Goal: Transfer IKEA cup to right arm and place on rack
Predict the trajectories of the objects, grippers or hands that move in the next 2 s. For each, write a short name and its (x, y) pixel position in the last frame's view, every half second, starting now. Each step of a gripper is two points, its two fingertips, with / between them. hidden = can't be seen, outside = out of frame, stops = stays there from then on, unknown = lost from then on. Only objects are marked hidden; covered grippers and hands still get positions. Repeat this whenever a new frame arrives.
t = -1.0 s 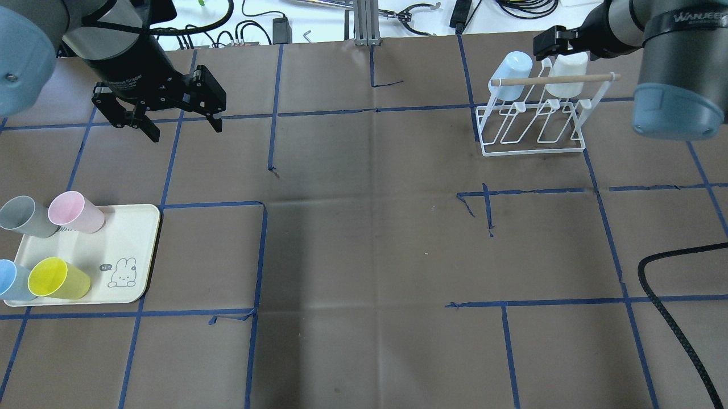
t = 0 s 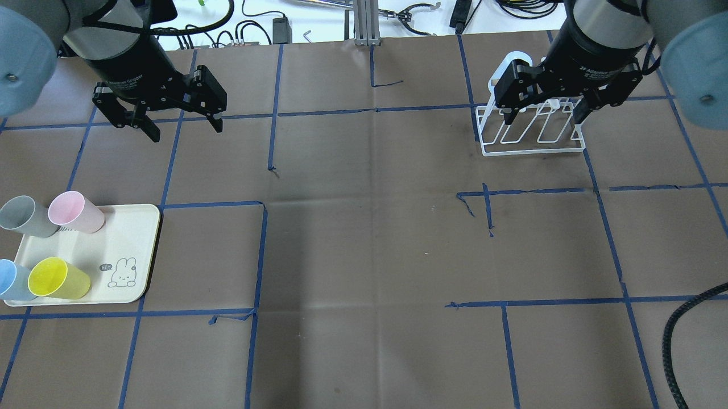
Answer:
robot's right gripper: (508, 120)/(571, 120) (503, 137)/(566, 137) (498, 143)/(561, 143) (498, 141)/(562, 141) (500, 137)/(564, 137)

